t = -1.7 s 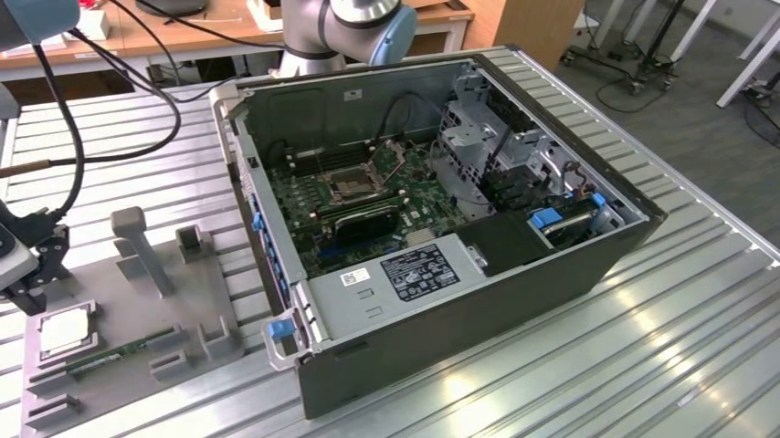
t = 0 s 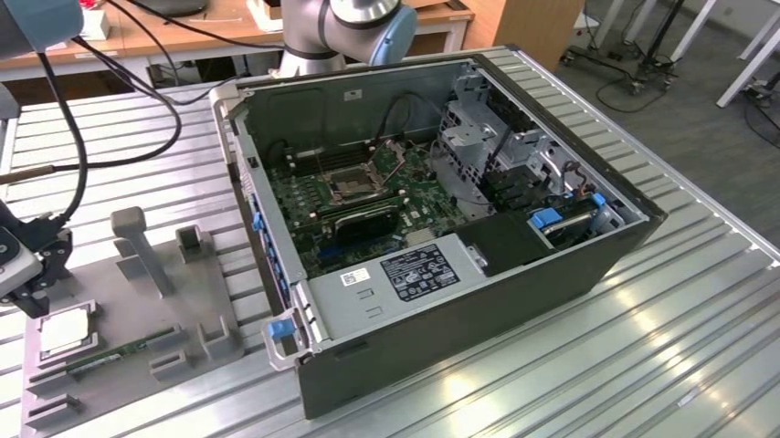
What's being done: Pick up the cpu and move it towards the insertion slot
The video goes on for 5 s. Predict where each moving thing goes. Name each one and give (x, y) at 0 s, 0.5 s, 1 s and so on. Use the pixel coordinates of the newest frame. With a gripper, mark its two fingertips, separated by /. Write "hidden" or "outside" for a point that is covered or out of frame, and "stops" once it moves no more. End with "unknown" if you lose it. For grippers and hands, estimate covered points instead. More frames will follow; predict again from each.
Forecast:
gripper: (110, 359)/(109, 359) (110, 359)/(109, 360) (110, 361)/(109, 361) (110, 362)/(109, 362) (110, 362)/(109, 362) (118, 359)/(101, 365) (129, 355)/(89, 369) (133, 353)/(84, 370) stops

